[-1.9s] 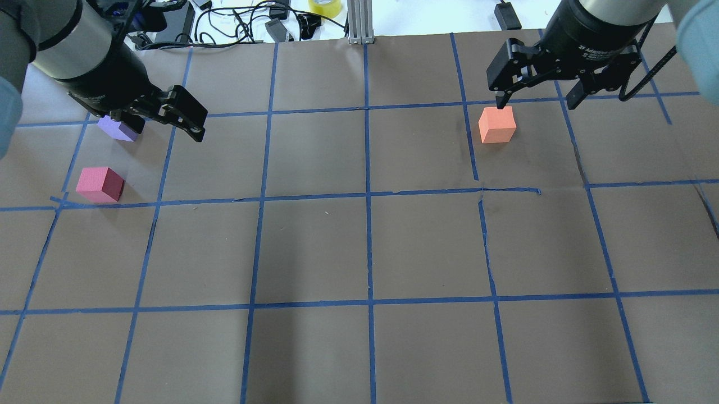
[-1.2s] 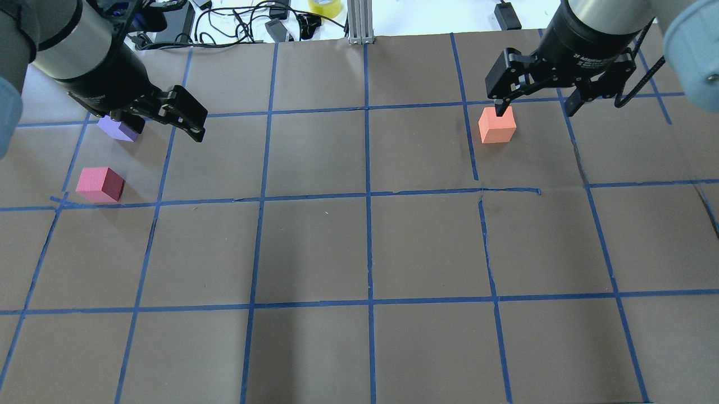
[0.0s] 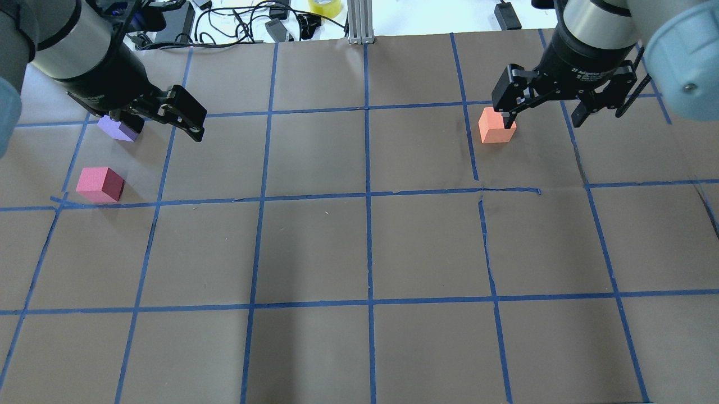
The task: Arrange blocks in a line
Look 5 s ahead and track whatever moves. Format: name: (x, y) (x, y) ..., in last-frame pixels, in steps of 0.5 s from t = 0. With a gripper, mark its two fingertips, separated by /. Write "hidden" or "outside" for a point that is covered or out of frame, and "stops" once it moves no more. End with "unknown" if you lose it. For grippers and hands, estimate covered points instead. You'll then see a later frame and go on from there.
orange block: (497, 125) (497, 125) (497, 125) (497, 125) (497, 125) (497, 125) (497, 125) (473, 119) (433, 118) (385, 134) (357, 146)
robot's right gripper: (509, 123)/(572, 122) (512, 133)/(572, 131) (496, 113)/(546, 110) (494, 108)/(537, 106) (487, 115)/(526, 114) (481, 123)/(518, 123) (484, 123)/(512, 123) (475, 111)/(499, 113) (415, 111)/(439, 114) (366, 129)/(390, 132) (348, 143)/(371, 145)

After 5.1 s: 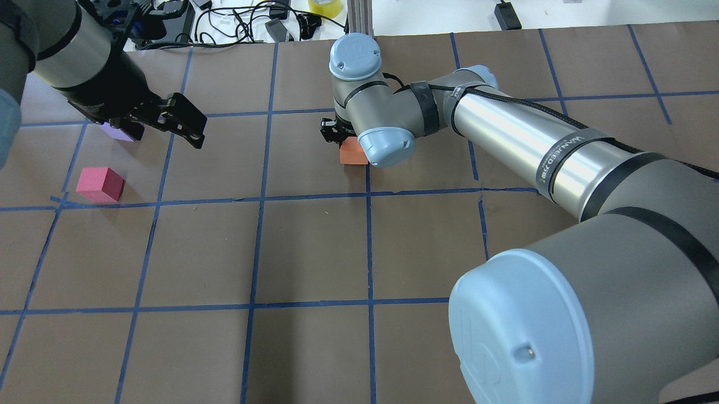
robot's left gripper: (144, 136)/(199, 143) (144, 136)/(199, 143) (144, 136)/(199, 143) (143, 136)/(198, 143) (143, 136)/(198, 142) (143, 136)/(198, 142) (143, 136)/(198, 142) (156, 122)/(209, 128) (225, 103)/(273, 99) (302, 107)/(345, 101) (324, 129)/(364, 125)
robot's right gripper: (344, 145)/(368, 147) (339, 150)/(364, 151) (332, 141)/(371, 144) (370, 107)/(415, 110) (456, 88)/(510, 86) (475, 86)/(530, 85) (483, 85)/(539, 83) (485, 84)/(542, 82) (491, 77)/(550, 75) (476, 86)/(535, 87) (474, 100)/(531, 94)

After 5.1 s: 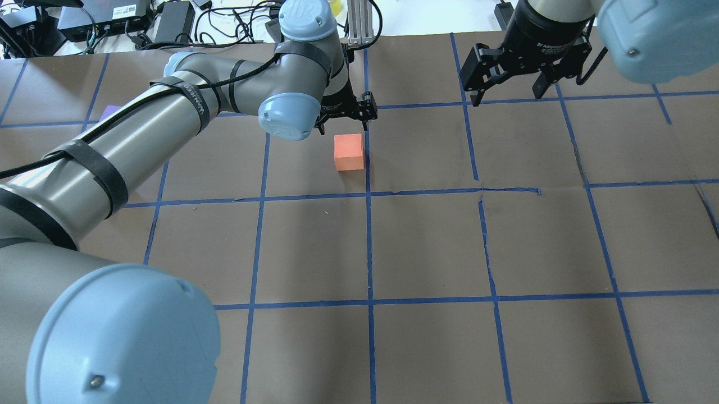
orange block: (349, 153) (349, 153) (348, 152) (338, 145) (269, 118) (172, 120) (104, 138) (96, 135) (105, 140) (110, 149) (107, 158)
robot's left gripper: (327, 133)/(366, 129) (331, 144)/(369, 140) (333, 155)/(366, 151) (334, 150)/(356, 148) (264, 120)/(287, 118) (166, 118)/(191, 117) (93, 140)/(116, 141) (87, 137)/(107, 139) (101, 142)/(120, 143) (106, 151)/(125, 152) (100, 159)/(119, 159)

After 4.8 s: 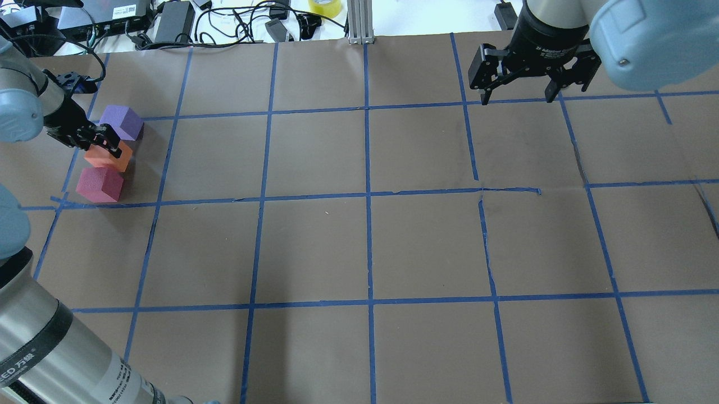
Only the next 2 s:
robot's left gripper: (103, 156)/(122, 157) (99, 162)/(117, 162) (76, 157)/(111, 158) (87, 137)/(125, 140) (153, 110)/(198, 112)

